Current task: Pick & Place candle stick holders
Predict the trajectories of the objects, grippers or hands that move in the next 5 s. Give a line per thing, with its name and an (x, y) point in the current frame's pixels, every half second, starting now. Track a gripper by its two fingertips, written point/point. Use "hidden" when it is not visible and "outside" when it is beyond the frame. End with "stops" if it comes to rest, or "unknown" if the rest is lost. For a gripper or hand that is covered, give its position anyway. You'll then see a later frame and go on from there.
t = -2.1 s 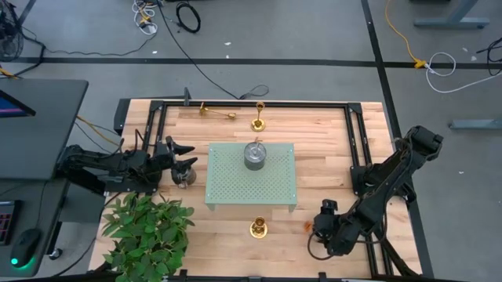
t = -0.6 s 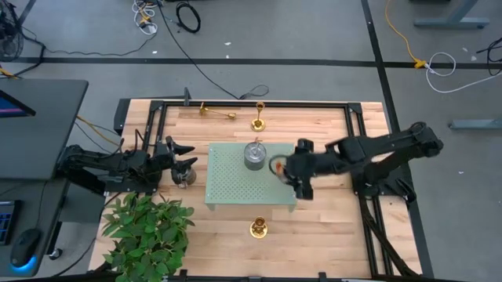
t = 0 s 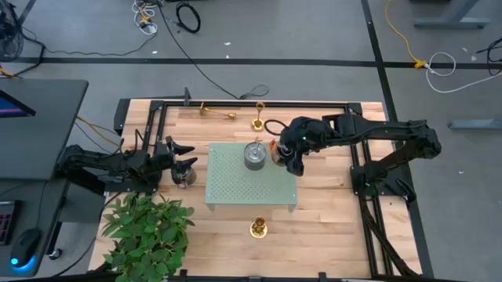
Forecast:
robot's right gripper: (279, 161)/(282, 143) (278, 161)/(281, 144) (276, 161)/(280, 145) (276, 163)/(280, 145) (276, 165)/(279, 145) (275, 164)/(277, 145) (270, 146)/(279, 128) (271, 162)/(275, 142) (274, 160)/(279, 140) stops

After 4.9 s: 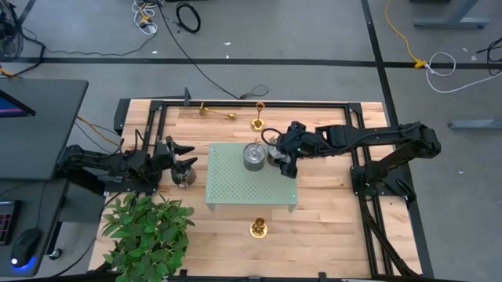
robot's right gripper: (275, 162)/(279, 141) (275, 162)/(280, 141) (274, 163)/(279, 143) (273, 163)/(278, 142) (271, 165)/(275, 144) (272, 165)/(276, 144) (275, 164)/(279, 142) (282, 136)/(293, 116) (293, 100)/(308, 83) (290, 98)/(303, 80) (288, 99)/(300, 83)

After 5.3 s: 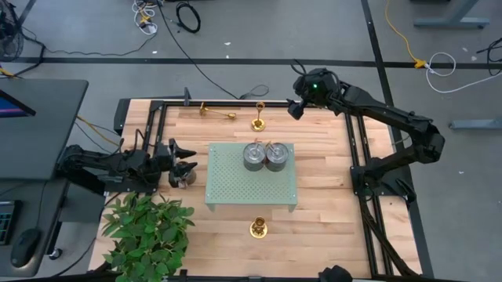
robot's left gripper: (197, 153)/(198, 163) (194, 146)/(195, 155) (175, 132)/(179, 147) (182, 150)/(186, 166) (176, 155)/(182, 170) (176, 154)/(183, 167) (180, 155)/(187, 169) (176, 154)/(185, 170) (175, 165)/(185, 179) (176, 163)/(187, 177) (179, 165)/(190, 178)

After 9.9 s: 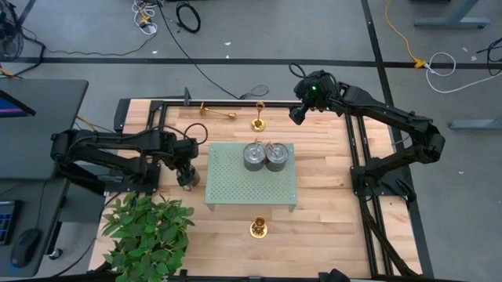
robot's left gripper: (183, 163)/(191, 179) (185, 170)/(192, 185) (187, 166)/(196, 181) (189, 169)/(196, 185) (189, 169)/(195, 186) (190, 169)/(196, 186) (189, 173)/(194, 190) (188, 174)/(193, 192) (191, 175)/(196, 193) stops

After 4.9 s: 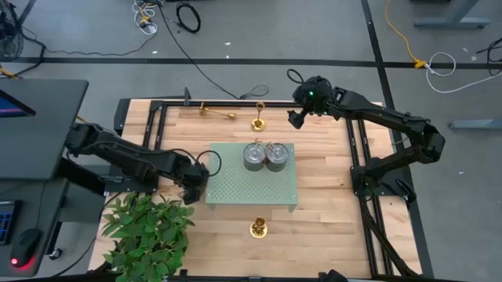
grey glass candle jar: (194, 185) hidden hidden hidden (187, 186) (179, 184) (172, 179) (179, 167) (198, 152) (218, 152) (225, 154)
robot's left gripper: (191, 176)/(197, 194) (191, 178)/(196, 196) (196, 178)/(201, 196) (195, 179)/(200, 196) (182, 175)/(188, 192) (171, 171)/(177, 187) (164, 167)/(172, 184) (176, 151)/(185, 168) (201, 142)/(207, 159) (220, 143)/(224, 160) (228, 147)/(232, 164)

